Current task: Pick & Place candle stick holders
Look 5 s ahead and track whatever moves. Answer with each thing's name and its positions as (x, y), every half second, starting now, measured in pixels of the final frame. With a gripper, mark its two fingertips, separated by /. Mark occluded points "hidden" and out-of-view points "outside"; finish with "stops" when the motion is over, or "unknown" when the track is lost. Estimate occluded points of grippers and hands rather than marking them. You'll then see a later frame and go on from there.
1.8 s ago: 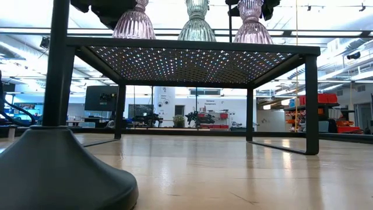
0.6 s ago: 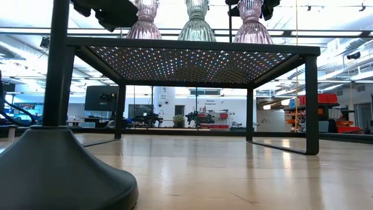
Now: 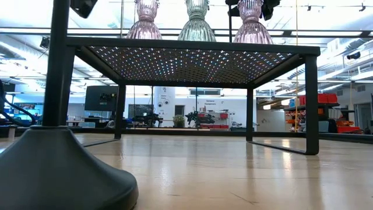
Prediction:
black metal candlestick holder: (54, 125) (54, 125) (54, 125) (54, 125) (54, 125) (54, 125) (54, 125) (54, 125) (45, 137) (12, 174) (15, 137)

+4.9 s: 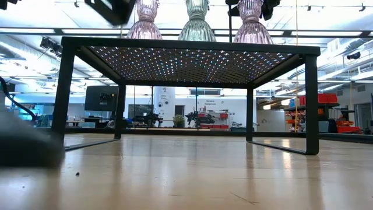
black metal candlestick holder: (15, 137) hidden hidden hidden (129, 2) (132, 14) (139, 21) (150, 22) (155, 21) stops
robot's left gripper: outside outside outside outside outside outside outside (169, 16)/(169, 16) (172, 11)/(172, 11) stops

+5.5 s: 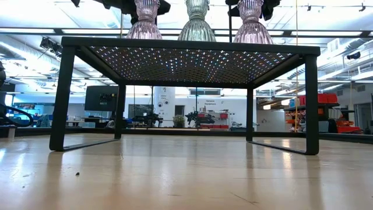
robot's left gripper: (171, 10)/(171, 8) (172, 10)/(172, 2) (166, 0)/outside (131, 1)/outside (100, 26)/(96, 16) (104, 60)/(102, 50) (103, 74)/(101, 65) (106, 57)/(103, 46) stops
robot's right gripper: (225, 4)/(229, 14) (225, 4)/(229, 14) (227, 4)/(231, 13) (251, 4)/(252, 14) (279, 39)/(279, 49) (286, 63)/(286, 71) (291, 80)/(287, 90) (298, 42)/(289, 60) (300, 34)/(291, 53) stops

